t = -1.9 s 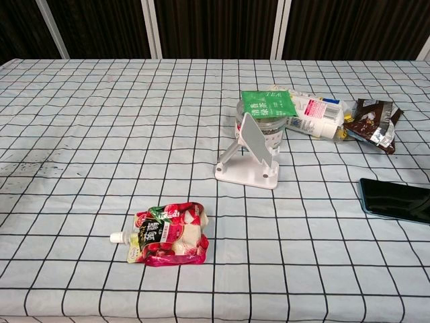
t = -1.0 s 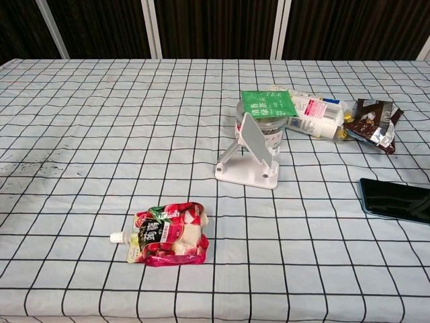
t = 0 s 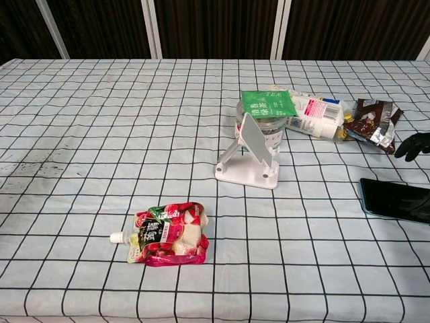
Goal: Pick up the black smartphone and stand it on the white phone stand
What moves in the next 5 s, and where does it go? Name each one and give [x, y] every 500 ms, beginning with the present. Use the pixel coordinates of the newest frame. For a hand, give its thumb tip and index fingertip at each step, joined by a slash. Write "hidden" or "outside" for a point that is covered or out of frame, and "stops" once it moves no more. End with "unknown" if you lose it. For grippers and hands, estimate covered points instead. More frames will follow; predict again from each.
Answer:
black smartphone: [404, 202] [404, 202] [404, 202] [404, 202] [404, 202] [404, 203] [403, 203] [403, 196] [406, 180] [396, 146] [320, 110]
right robot hand: [418, 211]/[396, 156] [418, 216]/[398, 168] [418, 221]/[401, 174] [416, 225]/[401, 180] [414, 226]/[401, 184] [412, 226]/[400, 184] [411, 227]/[399, 185] [411, 219]/[398, 178] [413, 203]/[403, 161] [392, 168]/[394, 129] [314, 122]/[318, 94]

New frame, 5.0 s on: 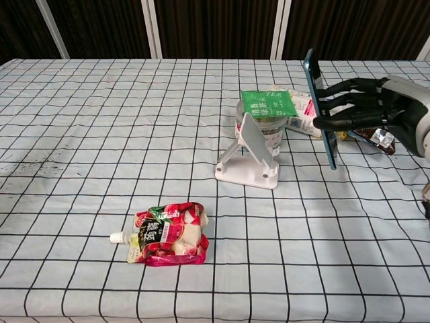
black smartphone: [320, 110] [300, 106] [280, 104] [268, 108] [262, 112] [265, 107] [273, 104] [272, 108] [278, 98] [276, 100] [271, 100]
right robot hand: [314, 122]/[318, 94] [293, 120]/[297, 89] [272, 118]/[278, 88] [261, 121]/[267, 93] [254, 123]/[259, 96] [255, 117]/[262, 92] [263, 112]/[272, 90] [263, 115]/[271, 94] [269, 104]/[279, 84] [267, 106]/[277, 87] [263, 105]/[273, 87]

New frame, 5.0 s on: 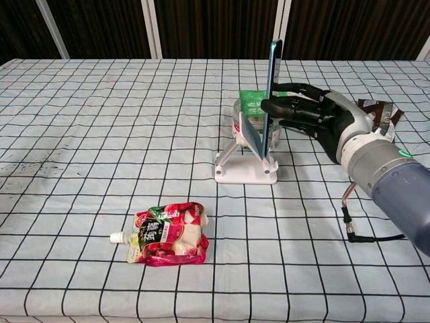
black smartphone: [271, 100] [270, 103] [269, 105] [268, 107] [269, 108] [268, 109] [268, 109] [268, 110] [264, 112] [252, 117] [247, 119]
right robot hand: [263, 105]/[273, 87] [261, 108]/[272, 90] [260, 111]/[269, 92] [259, 114]/[268, 93] [259, 116]/[268, 94] [258, 116]/[268, 94] [258, 116]/[267, 95] [258, 119]/[267, 95] [257, 123]/[270, 95] [258, 125]/[277, 93] [271, 119]/[295, 82]

